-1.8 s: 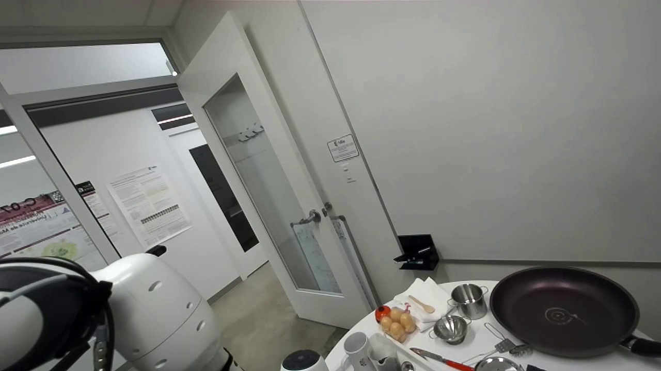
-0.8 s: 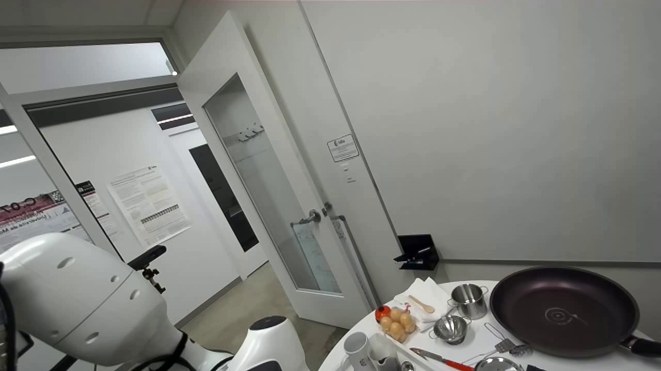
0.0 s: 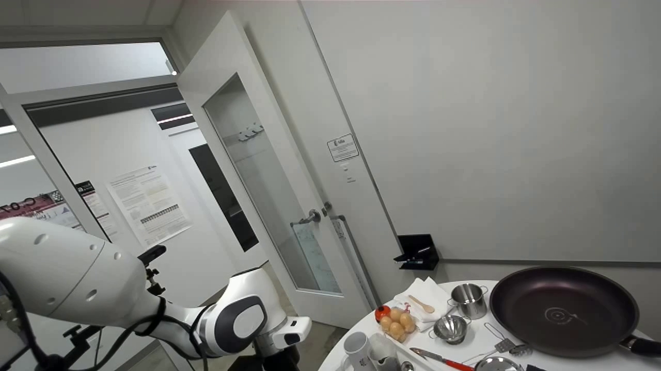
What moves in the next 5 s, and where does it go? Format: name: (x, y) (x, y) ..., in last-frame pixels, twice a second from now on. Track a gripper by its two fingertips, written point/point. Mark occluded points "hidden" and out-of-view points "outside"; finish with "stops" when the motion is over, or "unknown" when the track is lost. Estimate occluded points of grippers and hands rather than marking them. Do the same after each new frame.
gripper: outside outside outside outside/(313, 364) outside/(326, 349) outside/(331, 347) (335, 363)/(342, 330) (348, 353)/(359, 319) (347, 367)/(369, 336) (336, 339)/(363, 319) (361, 335)/(388, 323)

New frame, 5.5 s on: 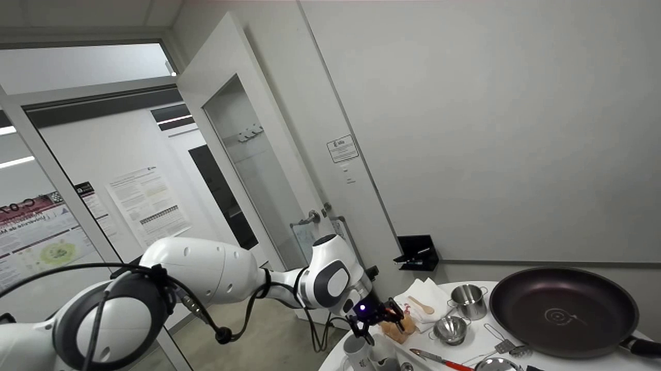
gripper: (375, 344)/(402, 332) (373, 341)/(399, 329) (365, 336)/(390, 323) (369, 347)/(394, 335) (370, 348)/(395, 336) (372, 344)/(397, 332) (379, 334)/(404, 321) (381, 338)/(405, 326) (382, 340)/(406, 328) (383, 338)/(406, 325) (387, 333)/(411, 321)

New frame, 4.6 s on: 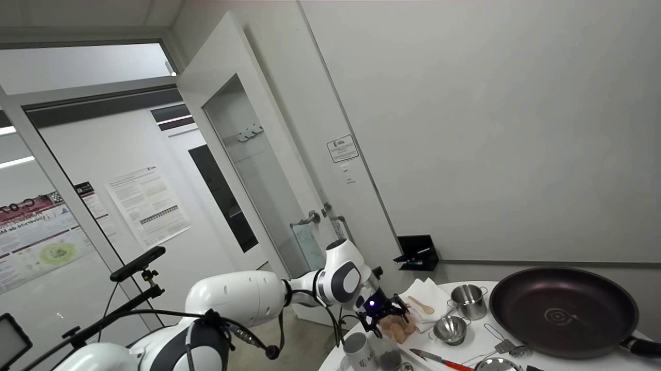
gripper: (383, 337)/(407, 325) (387, 332)/(411, 320) (384, 323)/(408, 311) (371, 329)/(394, 318) (369, 335)/(393, 324) (376, 342)/(400, 332) (385, 343)/(394, 339) (389, 342)/(390, 342) (386, 346)/(392, 343) (381, 346)/(396, 341) (377, 345)/(399, 336)

